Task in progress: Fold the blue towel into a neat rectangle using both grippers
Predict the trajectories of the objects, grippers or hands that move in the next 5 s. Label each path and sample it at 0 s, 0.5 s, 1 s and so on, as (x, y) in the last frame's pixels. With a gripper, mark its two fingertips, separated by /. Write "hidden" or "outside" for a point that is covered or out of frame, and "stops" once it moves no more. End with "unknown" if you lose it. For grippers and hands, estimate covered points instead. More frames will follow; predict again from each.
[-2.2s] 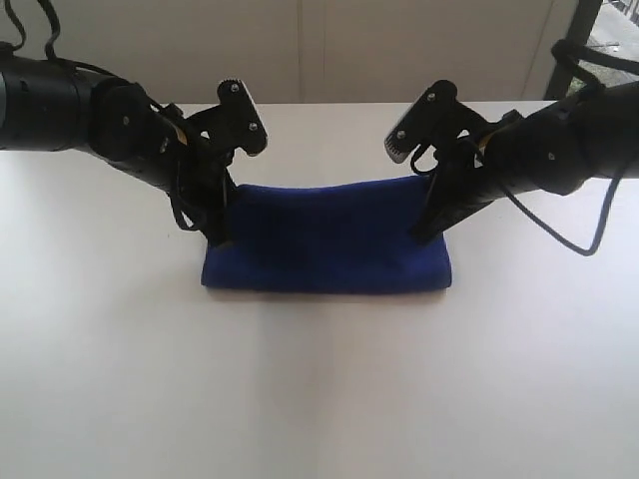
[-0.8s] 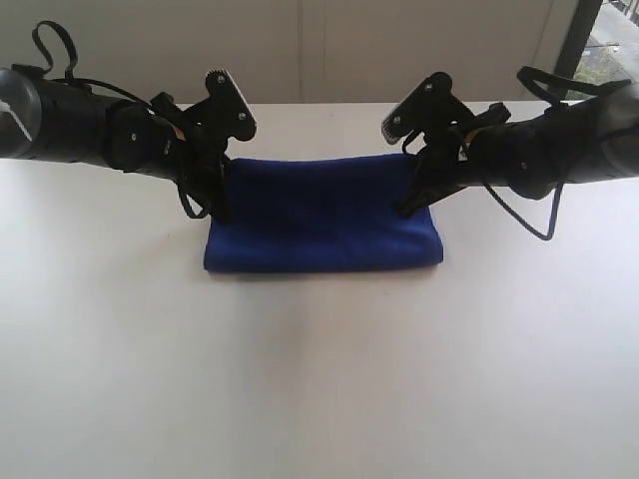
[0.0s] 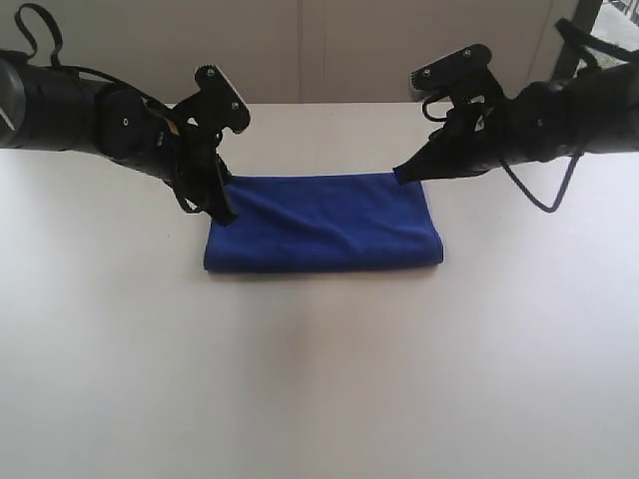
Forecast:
blue towel: (323, 224) (323, 224) (308, 225) (304, 225) stops
robot's left gripper: (222, 173)/(233, 185) (242, 198)/(244, 200) (221, 231)/(224, 232) (219, 200)/(221, 201) (229, 233)/(231, 234) (222, 253)/(225, 253) (220, 254)/(222, 255) (220, 251)/(223, 252) (208, 242)/(211, 243) (188, 219)/(191, 220) (172, 230)/(175, 230)
robot's right gripper: (428, 160)/(436, 156) (395, 185)/(395, 185) (385, 203)/(385, 203) (370, 169)/(370, 169) (313, 202)/(313, 202) (324, 205)/(324, 204) (337, 207)/(337, 207) (336, 185)/(336, 185) (344, 174)/(344, 174) (399, 197)/(400, 197) (425, 237)/(426, 237)

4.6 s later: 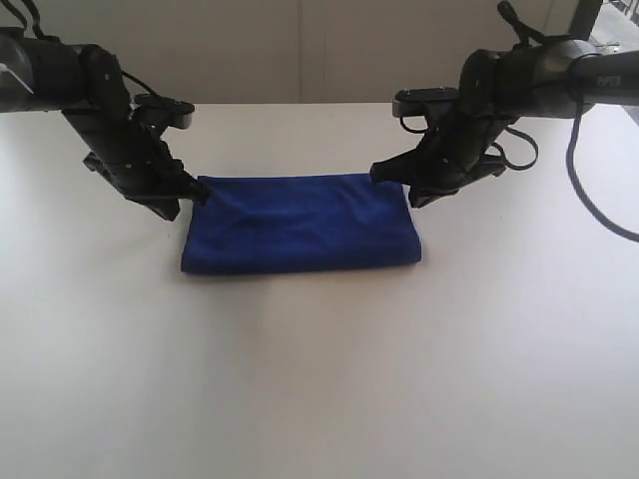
robot's left gripper: (177, 215)/(179, 216) (173, 229)/(176, 230) (173, 229)/(176, 229) (174, 225)/(177, 225) (120, 215)/(124, 215) (83, 205)/(87, 205) (36, 238)/(40, 237) outside outside stops
robot's right gripper: (409, 203)/(409, 203) (423, 245)/(423, 245) (412, 264)/(412, 264) (412, 264)/(412, 264) (445, 240)/(445, 240) (480, 185)/(480, 185) (544, 213)/(544, 213) (610, 144)/(611, 144) (617, 118)/(617, 118) (617, 120)/(617, 120) outside

